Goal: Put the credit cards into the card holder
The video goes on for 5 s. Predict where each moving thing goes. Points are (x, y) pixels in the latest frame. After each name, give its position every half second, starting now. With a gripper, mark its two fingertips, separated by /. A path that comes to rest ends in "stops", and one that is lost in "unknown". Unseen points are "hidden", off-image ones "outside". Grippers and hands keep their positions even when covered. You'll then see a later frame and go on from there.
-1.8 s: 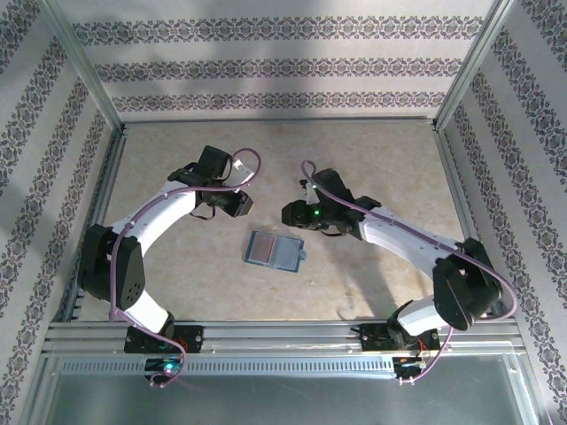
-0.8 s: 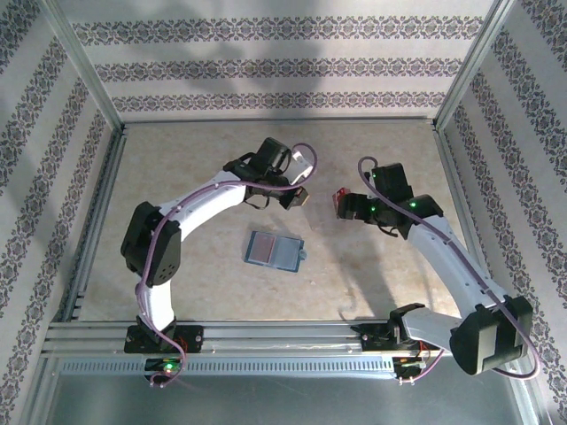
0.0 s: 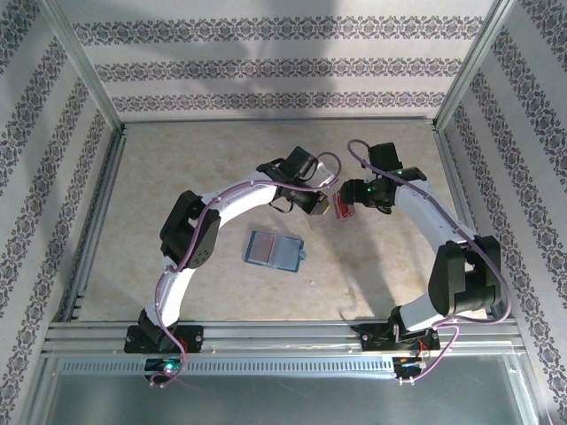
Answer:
robot's left gripper: (326, 210)/(326, 210) (323, 216)/(323, 216) (322, 217)/(322, 217) (323, 217)/(323, 217) (323, 217)/(323, 217) (323, 217)/(323, 217) (323, 217)/(323, 217) (323, 217)/(323, 217) (323, 217)/(323, 217) (322, 217)/(323, 217) (317, 190)/(323, 195)
robot's right gripper: (347, 197)/(371, 200) (344, 197)/(367, 199) (343, 201)/(366, 203) (346, 202)/(368, 203) (348, 203)/(368, 204) (350, 204)/(360, 204) (352, 204)/(355, 204) (352, 203)/(352, 203) (350, 201)/(351, 201) (348, 201)/(348, 201) (350, 193)/(351, 193)

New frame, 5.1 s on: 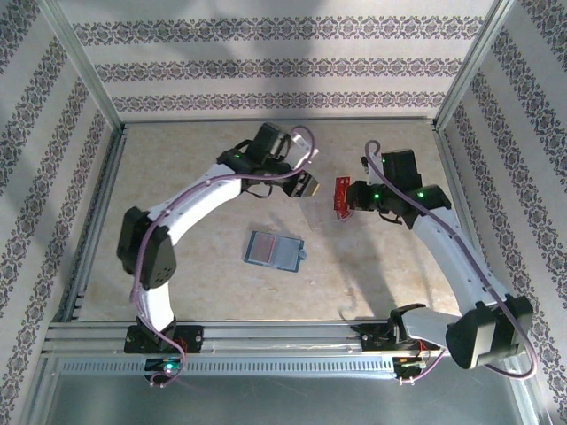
red credit card: (342, 194) (310, 198) (304, 197) (299, 195) (299, 202) (298, 228) (288, 242) (281, 252) stops
robot's left gripper: (309, 181)/(316, 188) (279, 195)/(285, 200) (291, 193)/(292, 194) (293, 194)/(293, 194) (283, 190)/(285, 192) (244, 204)/(249, 206) (249, 235)/(249, 235) (255, 245)/(255, 245) stops
robot's right gripper: (347, 195)/(347, 195) (317, 202)/(317, 202) (305, 199)/(305, 199) (301, 197)/(303, 198) (302, 204)/(302, 204) (301, 229)/(301, 229) (291, 248)/(291, 248) (282, 252)/(283, 252) stops

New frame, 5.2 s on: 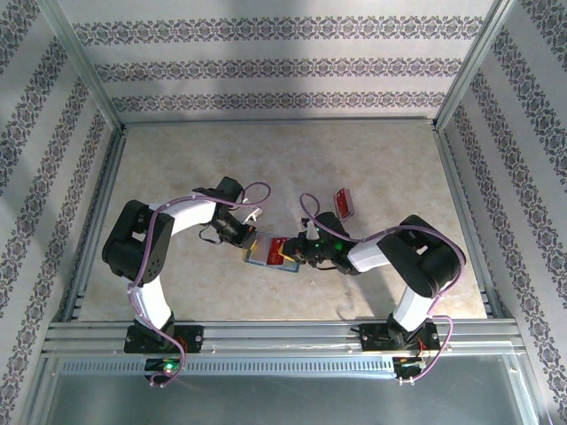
red credit card: (277, 251) (275, 250) (274, 248) (271, 250) (268, 250) stops

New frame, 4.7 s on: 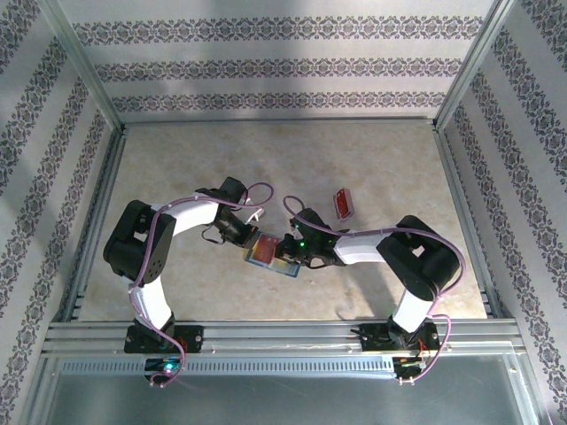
blue card holder: (275, 253) (274, 253) (274, 253) (273, 253) (272, 251) (277, 252) (281, 253) (285, 254) stops
robot's left gripper: (254, 247)/(254, 247) (252, 245)/(254, 245) (245, 240)/(257, 244) (247, 244)/(259, 246) (248, 245)/(259, 244) (261, 245)/(270, 243) (278, 246)/(284, 243) (284, 254)/(289, 252) stops
robot's right gripper: (275, 256)/(275, 256) (273, 256)/(275, 257) (286, 257)/(291, 259) (291, 264)/(295, 265) (287, 261)/(291, 263) (287, 261)/(290, 262) (287, 261)/(290, 262) (296, 264)/(299, 265) (323, 258)/(327, 260) (306, 258)/(318, 263) (298, 254)/(305, 257)

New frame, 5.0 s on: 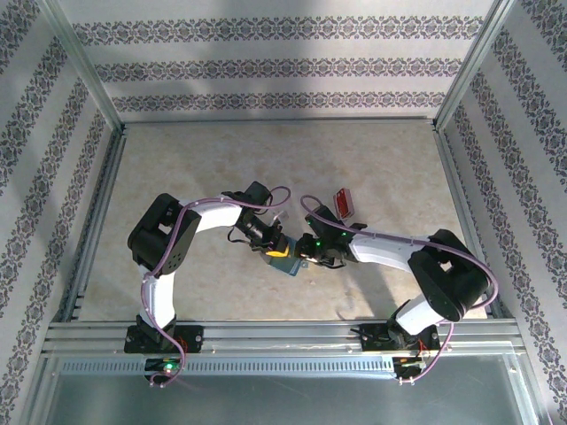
robot's left gripper: (284, 256)/(287, 255) (276, 247)/(285, 247) (266, 254)/(276, 253) (281, 255)/(288, 252) (282, 254)/(284, 253) (278, 254)/(280, 254) (273, 254)/(275, 254) stops
robot's right gripper: (298, 254)/(305, 257) (296, 252)/(299, 253) (296, 251)/(299, 252) (296, 251)/(298, 252) (302, 254)/(305, 256) (310, 248)/(320, 252) (312, 261)/(319, 261) (295, 266)/(298, 266) (285, 261)/(287, 262) stops

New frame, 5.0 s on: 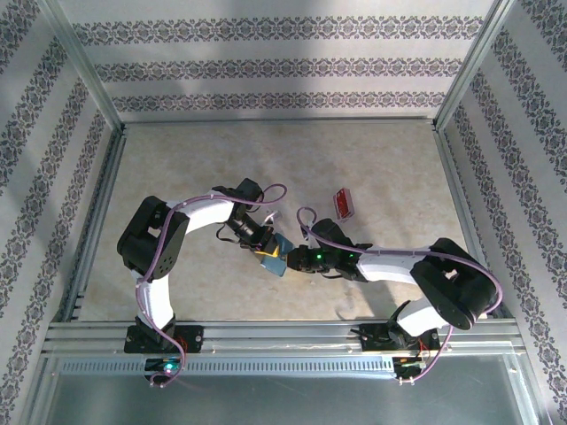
robot's right gripper: (286, 262)/(289, 263) (287, 264)/(290, 265) (289, 260)/(291, 260) (287, 260)/(289, 260) (286, 252)/(293, 252) (293, 263)/(295, 263) (289, 260)/(291, 260) stops

